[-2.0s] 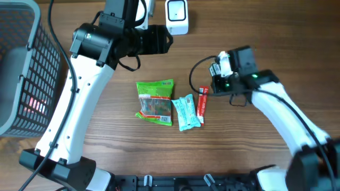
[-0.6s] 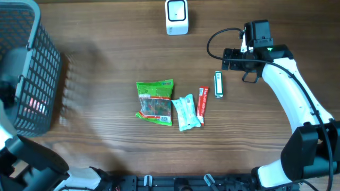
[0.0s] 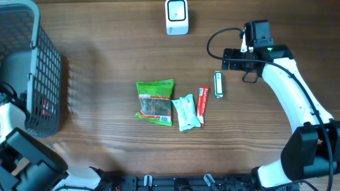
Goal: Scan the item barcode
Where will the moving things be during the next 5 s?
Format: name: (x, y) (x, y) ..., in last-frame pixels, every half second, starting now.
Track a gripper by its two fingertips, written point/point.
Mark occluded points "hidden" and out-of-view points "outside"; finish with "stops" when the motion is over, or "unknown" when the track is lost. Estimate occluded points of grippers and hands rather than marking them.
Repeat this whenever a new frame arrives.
grey plastic basket: (29, 70) (28, 70) (28, 71) (28, 71) (28, 72) (28, 72) (26, 69) (34, 66) (34, 65) (33, 63) (32, 61)
small red tissue pack: (46, 107) (22, 94) (20, 80) (19, 69) (19, 69) (19, 69) (15, 65) (32, 59) (32, 59) (31, 59) (28, 59)
left gripper: (31, 101)/(30, 107) (22, 87)/(21, 100) (18, 68)/(15, 79) (15, 54)/(11, 62) outside outside outside outside outside outside (36, 44)/(33, 57)
right gripper: (224, 51)/(223, 68) (224, 51)/(223, 68) (224, 46)/(222, 63) (224, 42)/(222, 60) stops

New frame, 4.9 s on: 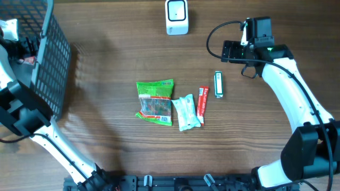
small red tissue pack: (29, 59) (26, 60) (26, 60) (23, 57) (9, 37) (58, 34) (143, 43) (188, 62) (189, 63) (167, 92) (167, 92)
left gripper: (37, 42)/(35, 55) (32, 51)/(27, 65) (32, 50)/(27, 64) (29, 45)/(25, 56) (14, 36)/(9, 41) (60, 37)/(58, 41) (142, 48)/(144, 53) (186, 65)/(186, 70) (188, 66)/(188, 71) (188, 63)/(188, 73) (153, 48)/(154, 61)
right gripper: (224, 42)/(222, 60) (224, 42)/(222, 60) (224, 42)/(222, 60) (224, 42)/(222, 60) (224, 42)/(222, 60) (219, 44)/(218, 56) (209, 48)/(210, 52) (194, 57)/(194, 60) (189, 60)/(189, 64) (189, 63)/(190, 67) (181, 73)/(184, 80)

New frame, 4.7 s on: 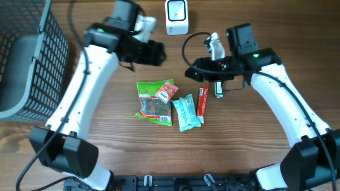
small red tissue pack: (167, 92) (167, 92) (167, 92) (167, 92) (166, 93) (166, 93) (171, 88) hidden hidden hidden (234, 83)
left gripper: (164, 49)/(163, 61) (145, 47)/(147, 62) (138, 51)/(141, 66) (159, 70)/(159, 82) (164, 84)/(164, 94) (163, 84)/(163, 94) (157, 76)/(157, 88) (142, 66)/(143, 79) (138, 69)/(140, 82) stops
right gripper: (186, 71)/(186, 76) (177, 75)/(181, 84) (171, 80)/(177, 92) (170, 85)/(173, 97) (168, 87)/(170, 96) (167, 89)/(169, 96) (173, 86)/(174, 92) (203, 77)/(205, 86) (225, 80)/(226, 89) (230, 80)/(231, 90) (236, 64)/(235, 79)

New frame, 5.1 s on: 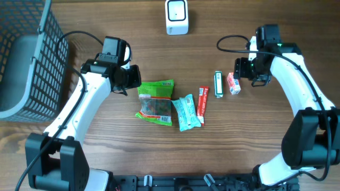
left gripper: (138, 69)/(140, 83) (139, 69)/(142, 83) (142, 68)/(146, 83) (142, 80)/(144, 94) (146, 70)/(147, 84) (149, 64)/(153, 81) stops
right gripper: (236, 62)/(235, 77) (232, 67)/(231, 82) (228, 64)/(227, 80) (204, 68)/(203, 78) (176, 73)/(173, 85) (190, 60)/(187, 74) (190, 59)/(187, 73) (191, 58)/(187, 71) (193, 57)/(190, 70) (195, 57)/(193, 68) (200, 94)/(200, 108)

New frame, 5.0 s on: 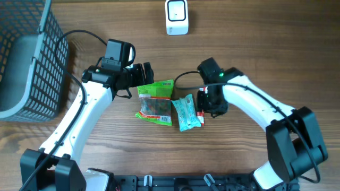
long red stick packet: (202, 105) (209, 103) (209, 103) (209, 103) (207, 101) (197, 90) (186, 79) (180, 76) (170, 70) (176, 69) (177, 69)
left gripper: (149, 64)/(153, 81) (149, 64)/(153, 81) (149, 64)/(153, 81) (149, 64)/(153, 81) (152, 64)/(156, 80) (167, 66)/(168, 76) (181, 68)/(181, 72) (186, 68)/(186, 70) (178, 60)/(178, 63) (184, 58)/(184, 61) (186, 58)/(186, 61)
right gripper: (200, 94)/(200, 108) (203, 102)/(205, 112) (208, 98)/(207, 110) (210, 97)/(208, 109) (205, 102)/(205, 111) (196, 96)/(196, 102) (186, 89)/(187, 94) (179, 89)/(180, 93) (183, 82)/(184, 89) (179, 89)/(179, 93) (177, 87)/(177, 90)

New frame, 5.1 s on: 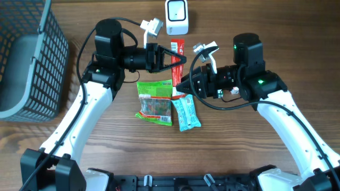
long red stick packet: (177, 69) (177, 69) (179, 71) (194, 60) (215, 41) hidden hidden (202, 18) hidden (247, 36) (259, 66)
left gripper: (186, 58)/(186, 61) (186, 58)/(186, 61) (173, 42)/(172, 46) (148, 32)/(147, 36) (113, 25)/(118, 35) (98, 13)/(110, 34) stops
right gripper: (176, 86)/(176, 89) (176, 83)/(176, 86) (179, 87)/(179, 90) (195, 77)/(195, 81) (209, 47)/(209, 52) (193, 21)/(194, 26) (193, 11)/(195, 17) (202, 15)/(204, 21) (200, 17)/(202, 22) (240, 41)/(243, 47) (257, 75)/(262, 78)

